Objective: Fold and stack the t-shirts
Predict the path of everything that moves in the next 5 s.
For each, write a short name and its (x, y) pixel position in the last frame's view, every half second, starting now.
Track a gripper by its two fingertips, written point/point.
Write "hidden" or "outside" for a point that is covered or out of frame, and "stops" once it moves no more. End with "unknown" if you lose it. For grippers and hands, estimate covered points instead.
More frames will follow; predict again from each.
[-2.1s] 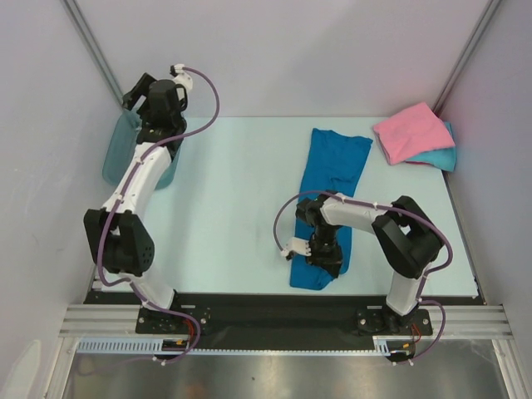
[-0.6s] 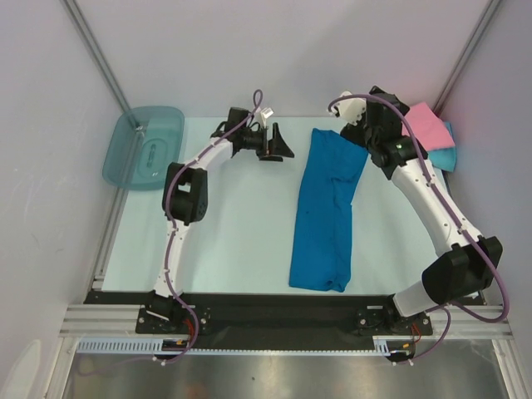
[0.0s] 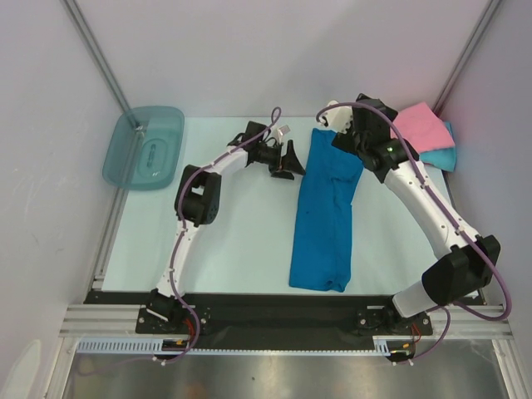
dark blue t-shirt: (327, 208) (327, 208) (327, 208) (326, 208) (318, 202) stops
robot's left gripper: (294, 179)/(305, 174) (300, 186)/(311, 185) (311, 196)/(311, 196) (306, 196)/(306, 196) (292, 188)/(292, 188) (285, 186)/(296, 183) (282, 166)/(296, 166) (264, 148)/(283, 156) (182, 63)/(212, 79) (168, 62)/(194, 85) (167, 52)/(192, 76)
robot's right gripper: (365, 139)/(382, 111) (363, 137)/(380, 109) (356, 134)/(373, 106) (348, 135)/(364, 106) (343, 132)/(358, 104) (342, 131)/(357, 103) (341, 128)/(356, 99) (356, 137)/(375, 112) (359, 135)/(359, 135) (356, 148)/(356, 148) (372, 160)/(372, 160)

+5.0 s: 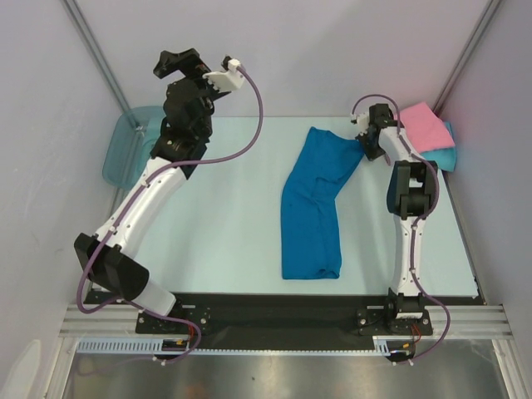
robot's left gripper: (166, 52)/(192, 76) (172, 52)/(197, 77) (175, 54)/(199, 78) (183, 60)/(206, 84) (196, 117)/(214, 140) (201, 130)/(217, 153) (200, 128)/(219, 151) (200, 126)/(220, 147) (200, 125)/(221, 146) (202, 121)/(223, 142) (202, 120)/(223, 141)
robot's right gripper: (371, 159)/(371, 159) (363, 159)/(363, 159) (347, 146)/(347, 146) (330, 141)/(330, 141) (363, 145)/(382, 126) (347, 236)/(346, 209) (318, 250)/(313, 224) (320, 261)/(318, 248) (336, 274)/(336, 274) (338, 270)/(338, 270) (332, 264)/(332, 264)

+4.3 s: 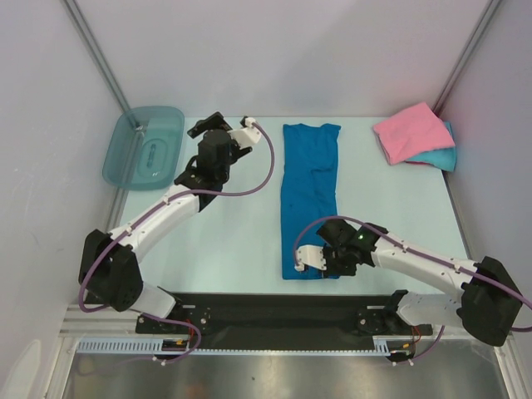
dark blue t-shirt: (310, 201) (310, 201) (310, 201) (310, 201) (310, 201) (310, 201) (310, 201) (310, 192) (310, 180) (310, 172) (309, 169)
robot's left gripper: (201, 122)/(222, 143) (202, 121)/(223, 141) (202, 119)/(223, 139) (201, 119)/(223, 139) (200, 117)/(223, 137) (200, 118)/(223, 137) (199, 117)/(222, 137) (204, 131)/(225, 152) (213, 124)/(232, 146) (216, 122)/(235, 144) (217, 117)/(236, 139)
robot's right gripper: (337, 272)/(337, 272) (331, 262)/(331, 262) (343, 274)/(343, 274) (315, 254)/(314, 233) (320, 279)/(315, 255) (319, 284)/(313, 261) (306, 266)/(306, 265) (304, 243)/(304, 243) (311, 214)/(311, 214) (305, 175)/(305, 175) (303, 175)/(303, 175)

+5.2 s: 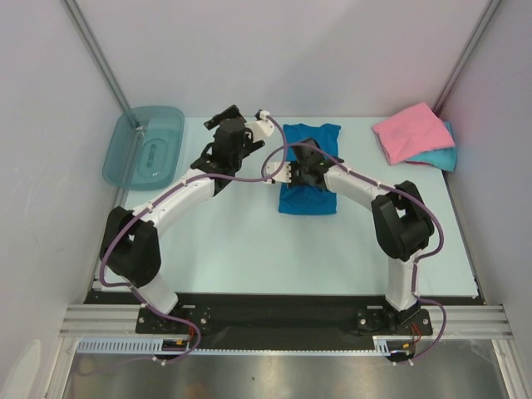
dark blue t-shirt: (309, 169) (309, 169) (309, 169) (309, 169) (309, 169) (309, 169) (309, 169) (307, 183) stops
robot's left gripper: (218, 117)/(237, 139) (218, 116)/(237, 138) (219, 117)/(237, 139) (218, 115)/(237, 137) (217, 119)/(236, 140) (210, 122)/(230, 142) (205, 119)/(225, 140) (194, 104)/(216, 124) (195, 97)/(217, 117) stops
robot's right gripper: (303, 174)/(303, 174) (304, 172)/(304, 172) (303, 164)/(306, 140) (304, 173)/(307, 149) (307, 228)/(305, 204) (305, 218)/(305, 195) (306, 204)/(306, 204) (301, 209)/(301, 209) (305, 214)/(305, 214) (305, 183)/(305, 183) (305, 176)/(305, 176)

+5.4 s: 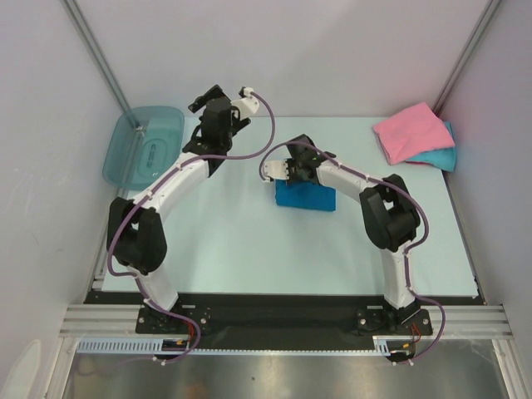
dark blue t-shirt: (306, 184) (306, 183) (306, 183) (303, 182) (303, 182) (303, 182) (303, 182) (303, 182) (303, 182) (303, 184) (309, 161)
robot's left gripper: (199, 99)/(220, 119) (199, 98)/(221, 118) (198, 99)/(220, 119) (193, 99)/(215, 118) (192, 97)/(215, 115) (189, 98)/(213, 117) (183, 95)/(208, 113) (201, 106)/(219, 129) (208, 106)/(226, 128) (199, 104)/(218, 125) (199, 103)/(219, 124)
robot's right gripper: (304, 169)/(304, 169) (301, 160)/(302, 136) (314, 168)/(314, 168) (307, 167)/(307, 167) (292, 154)/(297, 132) (307, 219)/(305, 194) (307, 229)/(304, 207) (304, 218)/(302, 195) (303, 205)/(303, 193) (303, 203)/(303, 199) (316, 163)/(316, 161)

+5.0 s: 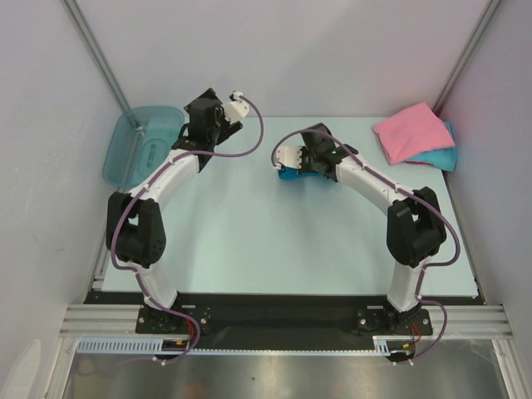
dark blue t-shirt: (309, 160) (331, 136) (353, 113) (378, 93) (408, 79) (413, 105) (417, 123) (419, 126) (421, 129) stops
robot's left gripper: (199, 103)/(219, 124) (198, 102)/(218, 124) (198, 99)/(218, 120) (197, 98)/(218, 119) (197, 97)/(218, 118) (196, 97)/(216, 119) (196, 92)/(216, 115) (198, 92)/(218, 115) (196, 94)/(215, 117) (194, 102)/(214, 124) (190, 101)/(211, 123)
robot's right gripper: (318, 160)/(318, 158) (340, 133)/(340, 131) (365, 102)/(365, 100) (371, 73)/(371, 71) (411, 56)/(412, 54) (409, 111)/(410, 109) (425, 115)/(425, 113) (424, 152)/(434, 134) (413, 165)/(426, 142) (387, 118)/(387, 118) (421, 115)/(421, 115)

